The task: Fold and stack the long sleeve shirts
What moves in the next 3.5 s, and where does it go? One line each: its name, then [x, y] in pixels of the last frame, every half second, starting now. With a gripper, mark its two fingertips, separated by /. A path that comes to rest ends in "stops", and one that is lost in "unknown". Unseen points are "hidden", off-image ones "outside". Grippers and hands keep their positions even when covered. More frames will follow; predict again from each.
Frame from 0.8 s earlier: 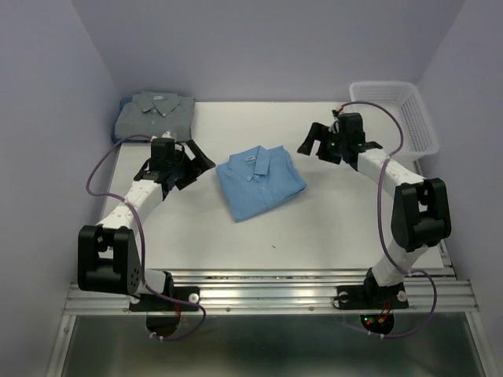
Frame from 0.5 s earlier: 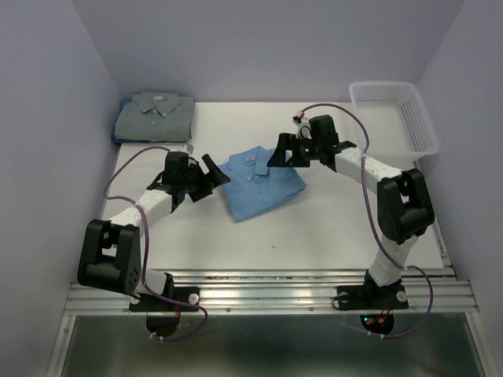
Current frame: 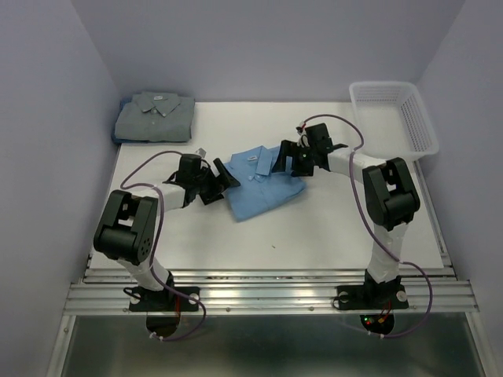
folded light blue shirt: [262, 181] [266, 179] [229, 139] [192, 123] [182, 108] [177, 98] [166, 106] [162, 108]
robot's left gripper: [223, 195]/[240, 184] [242, 186]/[242, 186] [222, 120]/[222, 120] [170, 112]/[170, 112] [168, 99]/[168, 99] [160, 84]/[160, 84] [144, 108]/[144, 108] [134, 102]/[136, 101]
robot's right gripper: [274, 171]/[293, 174] [276, 169]/[296, 173] [297, 161]/[321, 162] [302, 161]/[327, 161] [303, 162]/[327, 162] [300, 163]/[325, 162] [305, 165]/[330, 164] [306, 167]/[331, 167]

